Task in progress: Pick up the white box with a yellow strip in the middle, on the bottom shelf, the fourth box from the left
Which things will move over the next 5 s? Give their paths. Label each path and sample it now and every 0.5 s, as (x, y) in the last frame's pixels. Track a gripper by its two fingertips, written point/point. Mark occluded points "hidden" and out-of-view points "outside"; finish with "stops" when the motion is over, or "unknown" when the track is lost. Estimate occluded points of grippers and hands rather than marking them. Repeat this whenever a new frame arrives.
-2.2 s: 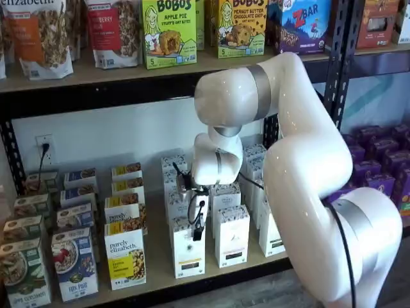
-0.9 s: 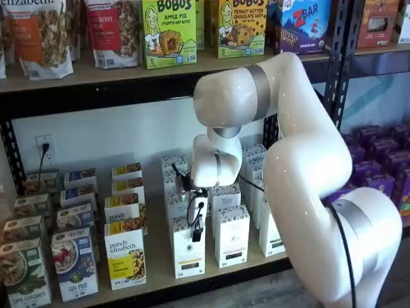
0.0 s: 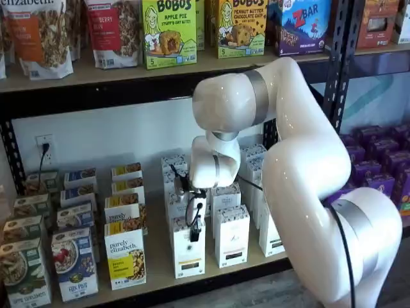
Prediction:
white box with yellow strip: (188, 246) (188, 247) (188, 247) (188, 247) (188, 248) (188, 248) (190, 252) (193, 256) (196, 262) (199, 267) (199, 263)
gripper: (194, 238)/(190, 221) (194, 238)/(190, 221) (194, 237)/(190, 223) (193, 238)/(189, 224) (193, 239)/(190, 225) (193, 239)/(189, 226) (195, 241)/(192, 228) (198, 246)/(195, 232) (202, 249)/(198, 234) (205, 254)/(200, 240) (205, 250)/(200, 235)

